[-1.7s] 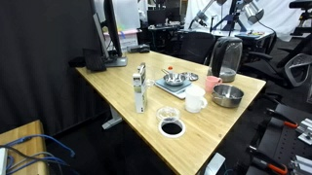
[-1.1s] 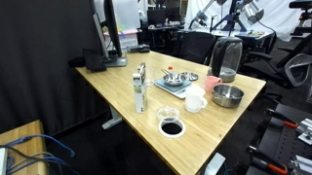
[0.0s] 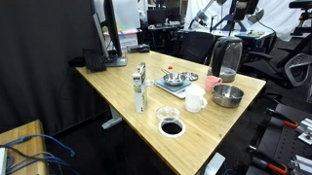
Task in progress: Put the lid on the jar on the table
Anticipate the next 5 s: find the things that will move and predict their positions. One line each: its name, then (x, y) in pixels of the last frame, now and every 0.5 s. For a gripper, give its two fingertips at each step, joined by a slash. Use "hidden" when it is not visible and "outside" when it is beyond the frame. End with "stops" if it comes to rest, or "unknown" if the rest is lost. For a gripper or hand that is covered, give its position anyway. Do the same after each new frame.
gripper: (248, 13)/(239, 18) (245, 22)/(239, 28) (235, 53)/(235, 68) (235, 51)/(234, 64) (212, 66)/(203, 81) (184, 77)/(168, 90) (182, 77)/(166, 90) (177, 85)/(160, 96) (173, 97)/(154, 106) (174, 99)/(155, 108) (175, 98)/(157, 105)

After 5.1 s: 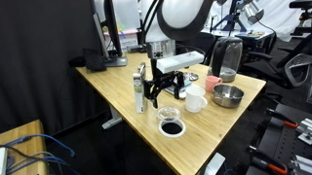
clear round lid: (168, 114) (168, 114) (168, 114) (169, 114) (169, 114) (168, 97) (168, 75) (168, 60) (163, 58) (154, 60) (149, 63)
gripper: (175, 98)/(156, 106) (177, 100)/(158, 108) (178, 103)/(160, 112) (175, 107)/(163, 113) (172, 110)/(166, 113) (172, 102)/(166, 106) (171, 68)/(164, 70) (172, 57)/(165, 58) (170, 56)/(164, 57) (157, 58)/(151, 59) (152, 60)/(146, 60)

